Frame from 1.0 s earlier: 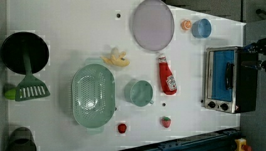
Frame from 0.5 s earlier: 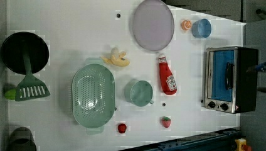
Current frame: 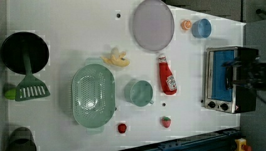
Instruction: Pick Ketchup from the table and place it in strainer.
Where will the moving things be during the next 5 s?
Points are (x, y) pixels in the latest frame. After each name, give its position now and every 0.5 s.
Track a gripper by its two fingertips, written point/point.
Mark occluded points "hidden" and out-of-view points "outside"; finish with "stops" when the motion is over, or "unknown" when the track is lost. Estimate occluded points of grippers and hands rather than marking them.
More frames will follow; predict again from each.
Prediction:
red plush ketchup bottle: (167, 77) (167, 77) (167, 77) (167, 77) (167, 77) (168, 75) (175, 71) (186, 66) (164, 79) (114, 94) (96, 96)
black robot gripper: (222, 65)/(230, 82) (190, 82)/(190, 80) (180, 82)/(181, 80) (173, 83)/(169, 82) (169, 85)/(161, 85) (170, 83)/(164, 83) (177, 81)/(170, 81) (186, 78)/(178, 78) (164, 91)/(155, 91) (114, 106)/(105, 106) (98, 106)/(88, 105)

